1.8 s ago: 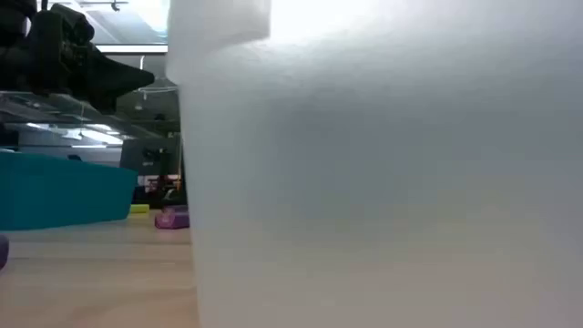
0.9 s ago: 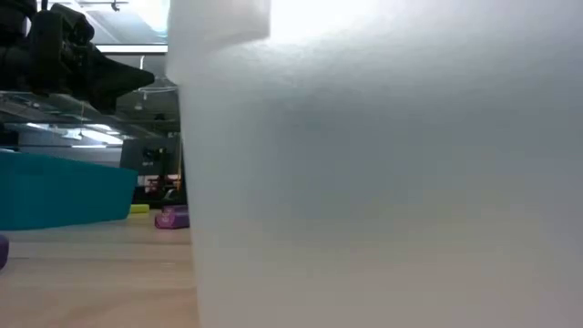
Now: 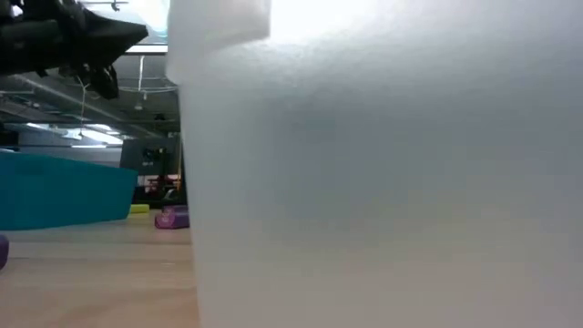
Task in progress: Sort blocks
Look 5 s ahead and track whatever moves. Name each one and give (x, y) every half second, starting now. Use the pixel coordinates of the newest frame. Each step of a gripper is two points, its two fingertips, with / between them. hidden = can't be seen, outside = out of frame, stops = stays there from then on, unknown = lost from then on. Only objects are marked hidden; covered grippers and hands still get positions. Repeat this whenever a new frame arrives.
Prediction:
left gripper: (146, 28)/(148, 35) (179, 85)/(184, 90) (213, 141)/(220, 145) (223, 187)/(237, 186) (218, 209)/(236, 205) (218, 213)/(234, 209) (219, 214)/(231, 210) (218, 195)/(228, 193) (211, 148)/(222, 151) (112, 124)/(121, 122) (77, 135)/(94, 132)

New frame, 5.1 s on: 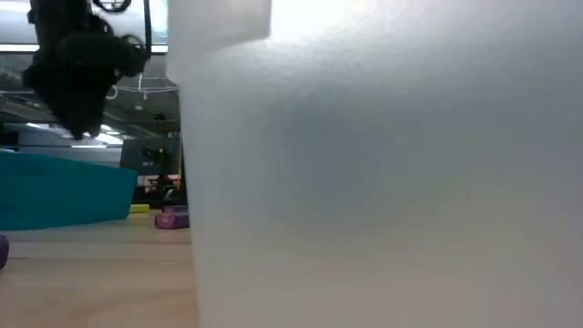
left gripper: (77, 138)/(96, 136) (210, 96)/(228, 100) outside outside outside outside outside outside outside (198, 119)/(225, 123) (193, 142)/(222, 144)

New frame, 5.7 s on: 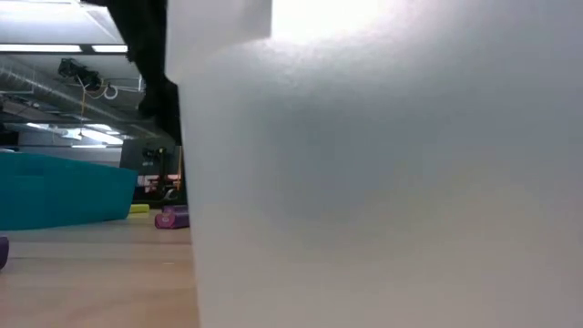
left gripper: (185, 175)/(219, 175) (178, 196)/(209, 195) (171, 218)/(199, 215) (179, 220)/(189, 216) outside outside outside outside outside outside outside

